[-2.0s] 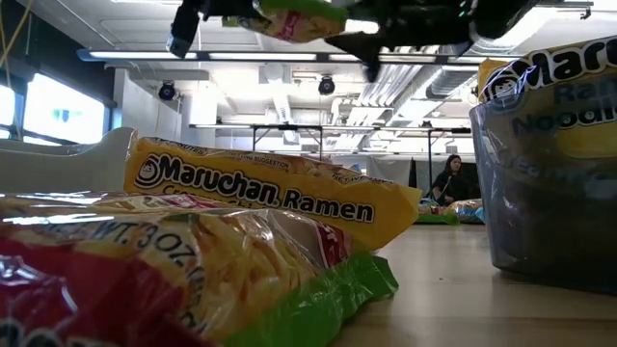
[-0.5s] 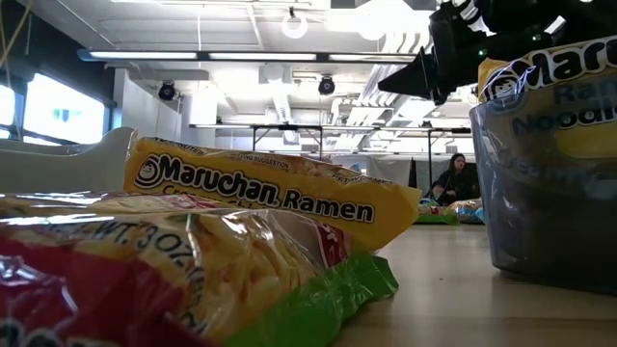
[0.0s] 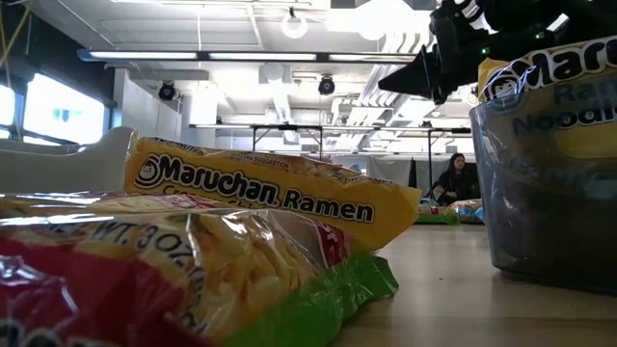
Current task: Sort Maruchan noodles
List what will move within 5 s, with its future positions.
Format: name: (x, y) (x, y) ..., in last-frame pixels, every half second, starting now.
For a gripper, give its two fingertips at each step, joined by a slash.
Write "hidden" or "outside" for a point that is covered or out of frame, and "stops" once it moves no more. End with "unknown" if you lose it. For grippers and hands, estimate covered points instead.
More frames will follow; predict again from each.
white plastic bin: (60, 181) (53, 180) (53, 180) (53, 180) (53, 180) (53, 180) (40, 176) (31, 173) stops
robot's left gripper: outside outside outside outside outside outside outside outside outside (107, 126)/(105, 125) (114, 185)/(96, 193)
robot's right gripper: (377, 92)/(377, 92) (378, 92)/(378, 92) (378, 95)/(378, 95) (378, 97)/(378, 97) (379, 99)/(379, 99) (379, 101)/(379, 101) (380, 102)/(380, 102) (380, 105)/(380, 105) stops

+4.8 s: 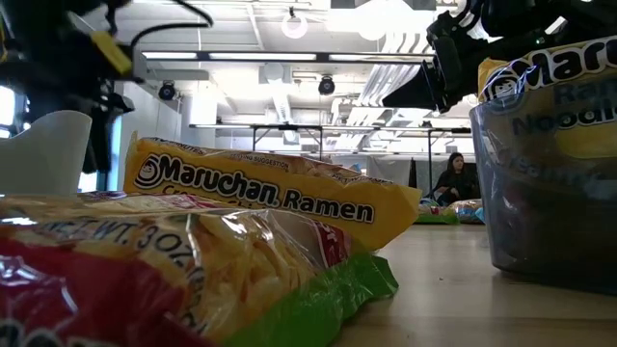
blue ramen packet: hidden hidden hidden hidden (267, 119) (269, 116) (270, 105) (269, 82) (267, 67) (278, 54) (292, 40)
robot's left gripper: (108, 171)/(94, 173) (131, 192)/(115, 210) (141, 199)/(141, 200) (217, 133)/(217, 133) (261, 91)/(261, 91) (273, 77)/(273, 77) (281, 68)/(281, 68) (288, 51)/(288, 51) (294, 40)/(293, 38) (249, 1)/outside (258, 21)/outside
robot's right gripper: (381, 109)/(381, 109) (381, 109)/(381, 109) (382, 110)/(382, 110) (376, 83)/(377, 92) (319, 77)/(320, 90) (294, 89)/(292, 103) (298, 71)/(295, 82) (303, 76)/(296, 90) (298, 74)/(295, 81) (340, 23)/(334, 32) (335, 32)/(328, 40)

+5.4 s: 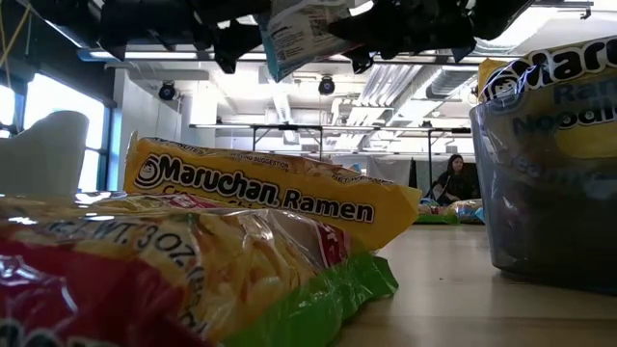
blue ramen packet: (304, 29) (299, 33) (297, 42) (290, 96) (297, 111) (309, 117) (320, 122) (318, 109) (323, 121) (324, 147) (326, 165)
robot's left gripper: (279, 30)/(271, 5) (283, 30)/(279, 21) (285, 46)/(285, 46) (276, 97)/(276, 97) (308, 108)/(308, 108) (324, 112)/(324, 112) (326, 109)/(326, 109) (325, 102)/(331, 106) (290, 94)/(294, 95) (263, 101)/(264, 100) (261, 105)/(262, 105)
robot's right gripper: (329, 39)/(323, 46) (325, 43)/(319, 52) (326, 62)/(332, 74) (328, 52)/(340, 72) (319, 93)/(335, 115) (319, 97)/(334, 120) (323, 104)/(334, 121) (326, 104)/(327, 105) (334, 100)/(334, 100) (324, 143)/(324, 143) (327, 160)/(327, 160)

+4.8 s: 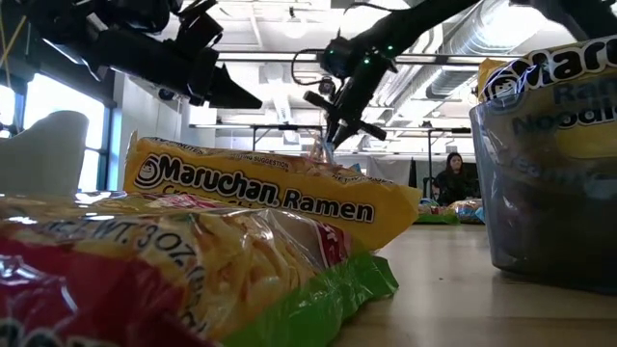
blue ramen packet: (322, 162) (333, 170) (329, 171) hidden hidden hidden hidden hidden (326, 174) (328, 170) (328, 176)
robot's left gripper: (261, 105)/(262, 105) (261, 105)/(262, 105) (261, 105)/(262, 105) (261, 105)/(261, 104) (239, 75)/(239, 74) (217, 58)/(217, 57) (217, 59)/(217, 59) (217, 61)/(217, 60) (217, 63)/(217, 62) (216, 69)/(216, 68) (215, 70)/(215, 69)
robot's right gripper: (324, 157)/(324, 157) (336, 165)/(336, 165) (327, 161)/(335, 164) (307, 150)/(318, 154) (310, 164)/(329, 168) (303, 176)/(321, 179) (304, 187)/(313, 188) (304, 185)/(305, 185) (320, 163)/(320, 163) (323, 162)/(323, 162) (318, 185)/(319, 185)

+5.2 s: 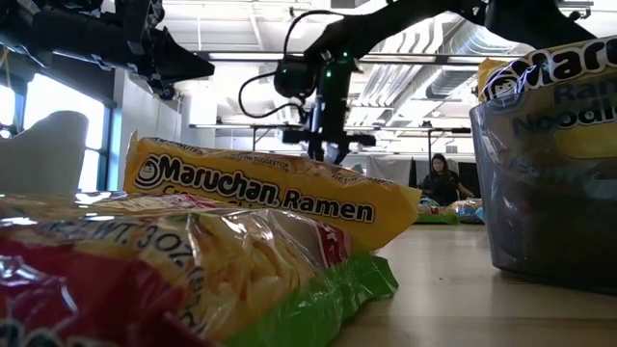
robot's left gripper: (215, 70)/(215, 69) (215, 71)/(215, 70) (216, 63)/(216, 62) stops
robot's right gripper: (318, 185)/(325, 185) (296, 153)/(307, 155) (300, 190)/(306, 190) (300, 187)/(301, 187) (312, 157)/(312, 157) (330, 166)/(330, 166) (327, 179)/(327, 179) (320, 184)/(330, 185) (325, 169)/(338, 170) (327, 135)/(332, 134) (300, 131)/(301, 131)

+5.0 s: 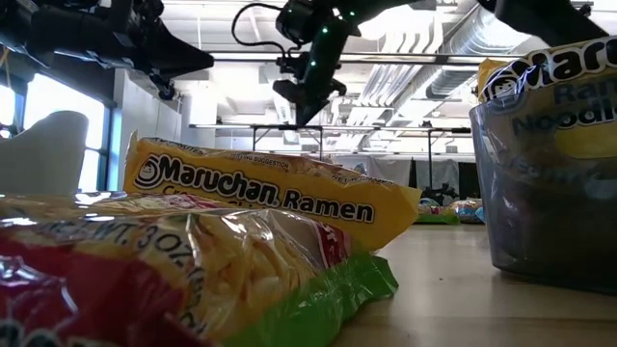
green ramen packet: (428, 215) (428, 215) (428, 215) (428, 215) (424, 215) (422, 214) (434, 215) (434, 215) (424, 214) (417, 212) (408, 208)
robot's left gripper: (214, 62)/(214, 60) (213, 61)/(213, 60) (221, 52)/(220, 50) (224, 66)/(224, 65) (223, 68)/(223, 67) (224, 66)/(224, 65) (224, 56)/(224, 55) stops
robot's right gripper: (300, 131)/(301, 131) (323, 115)/(323, 115) (402, 132)/(402, 132) (429, 187)/(445, 194) (422, 214)/(444, 221) (427, 216)/(432, 218) (448, 200)/(448, 200) (424, 194)/(439, 199) (405, 216)/(425, 229) (409, 218)/(411, 220) (408, 197)/(408, 197)

